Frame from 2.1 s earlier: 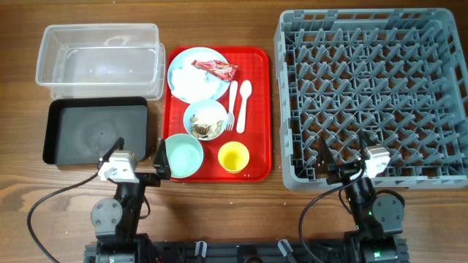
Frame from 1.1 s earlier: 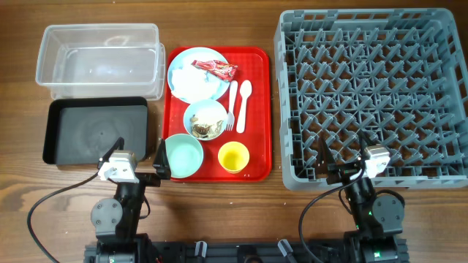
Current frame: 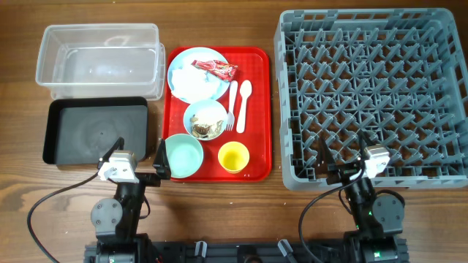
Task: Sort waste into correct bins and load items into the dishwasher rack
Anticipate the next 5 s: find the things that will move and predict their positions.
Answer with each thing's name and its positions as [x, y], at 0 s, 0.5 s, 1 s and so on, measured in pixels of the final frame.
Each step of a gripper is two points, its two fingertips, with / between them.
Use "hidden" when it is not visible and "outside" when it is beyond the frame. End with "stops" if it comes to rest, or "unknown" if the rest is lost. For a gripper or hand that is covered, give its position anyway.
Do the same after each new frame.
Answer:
crumpled white napkin: [194, 83] [194, 83] [194, 83] [194, 83] [192, 83] [192, 80] [111, 58] [113, 68] stops
red snack wrapper: [216, 69] [216, 69] [216, 69] [216, 69] [216, 68] [216, 68] [216, 68] [216, 68] [211, 72] [205, 75] [154, 77]
robot's left gripper: [124, 138]/[162, 140] [125, 128]/[164, 131] [147, 75]/[185, 76] [188, 72]/[218, 79] [200, 82]/[204, 83] [200, 77]/[200, 77] [108, 42]/[127, 36] [160, 43]/[193, 39] [210, 68]/[226, 61] [203, 68]/[203, 68] [94, 71]/[118, 50]
robot's right gripper: [321, 138]/[357, 132] [319, 130]/[356, 120] [311, 88]/[349, 80] [308, 91]/[344, 85] stops

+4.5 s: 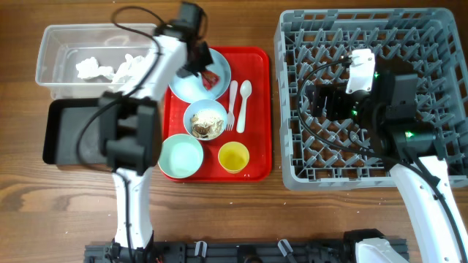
red snack wrapper: [205, 75] [154, 77] [116, 78] [116, 78] [116, 78] hidden hidden hidden [116, 78] stops
light blue bowl: [205, 120] [205, 120] [205, 120] [205, 120] [204, 120] [179, 118] [144, 115] [127, 120] [118, 121] [115, 116] [107, 116]
rice and food scraps: [206, 123] [206, 123] [206, 123] [206, 123] [205, 124] [180, 121] [144, 118] [124, 129] [113, 137] [114, 141] [115, 142]
robot's left gripper: [203, 68]/[203, 68] [94, 71]/[118, 50] [163, 64]/[193, 47] [208, 93]/[234, 89] [222, 123]/[229, 123] [229, 110]/[229, 110] [160, 102]/[160, 102] [138, 118]/[138, 118] [115, 107]/[115, 107] [114, 103]/[114, 103] [97, 101]/[97, 101]

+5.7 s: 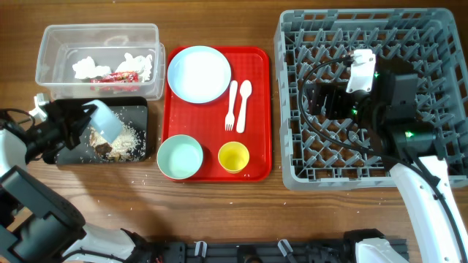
light blue bowl: [104, 121] [99, 114] [80, 108] [130, 106] [188, 112] [197, 116] stops
yellow cup: [233, 157] [233, 157] [233, 157] [233, 157] [233, 157] [233, 157] [238, 154] [237, 136] [233, 108] [251, 109] [284, 130]
robot's left gripper: [97, 107]/[97, 107] [122, 96]/[122, 96] [69, 98]/[69, 98] [119, 90]/[119, 90] [216, 113]/[216, 113] [217, 117]/[239, 120] [227, 156]/[227, 156] [227, 117]/[227, 117] [223, 100]/[223, 100] [224, 101]/[224, 101] [210, 99]/[220, 94]
robot's right gripper: [306, 88]/[342, 85] [306, 87]/[342, 85] [306, 88]/[342, 86] [306, 88]/[342, 85] [306, 88]/[342, 85] [306, 88]/[342, 85] [306, 89]/[342, 86] [277, 95]/[298, 84] [250, 116]/[247, 94] [240, 108]/[239, 94] [267, 97]/[275, 95]

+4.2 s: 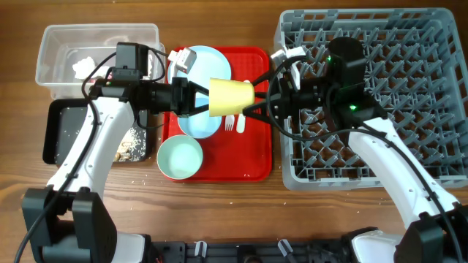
light blue bowl: [200, 118] [200, 118] [200, 118] [200, 118] [200, 118] [200, 118] [200, 117] [209, 105] [255, 59] [309, 33] [309, 44]
yellow cup: [231, 97] [264, 117] [297, 138] [315, 150] stops
robot's left gripper: [223, 100]/[223, 100] [225, 103]/[225, 99] [190, 100]/[211, 95] [168, 108]/[196, 102] [166, 107]/[195, 101] [123, 97]/[156, 87] stops
robot's right gripper: [244, 112]/[242, 92] [238, 109]/[237, 95] [292, 112]/[309, 114] [314, 149]/[337, 151] [294, 107]/[326, 110] [225, 103]/[241, 103] [216, 113]/[225, 113] [222, 117]/[223, 117] [311, 41]/[311, 41] [334, 17]/[334, 17] [301, 33]/[315, 20]

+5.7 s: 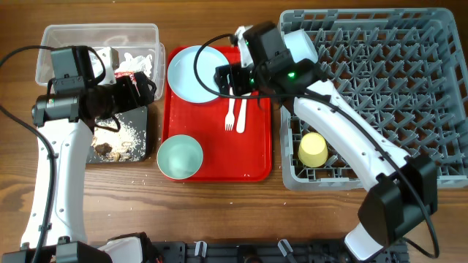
mint green bowl: [180, 156] [180, 156] [181, 155] hidden hidden [279, 78] [302, 78] [339, 79] [330, 82] [320, 89] [305, 111]
robot's right gripper: [215, 81]/[248, 73] [189, 134]/[218, 133] [199, 148]/[203, 148] [247, 101]/[247, 101] [355, 66]/[356, 66] [320, 69]/[321, 69] [343, 71]/[343, 70] [351, 75]/[351, 75] [340, 78]/[340, 78] [307, 92]/[321, 81] [268, 98]/[289, 84]

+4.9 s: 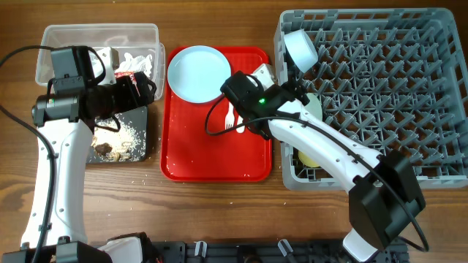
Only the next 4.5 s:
light blue plate: [199, 75] [199, 75] [199, 75] [197, 78] [235, 59] [305, 18] [377, 6] [345, 35] [342, 39] [342, 39]
robot's right gripper: [281, 104]/[302, 89] [200, 64]/[220, 56] [220, 93]/[232, 96] [221, 92]/[226, 94] [230, 82]/[230, 82] [366, 12]/[367, 12] [395, 17]/[395, 17] [341, 37]/[372, 30] [277, 34]/[316, 26] [217, 100]/[250, 88]

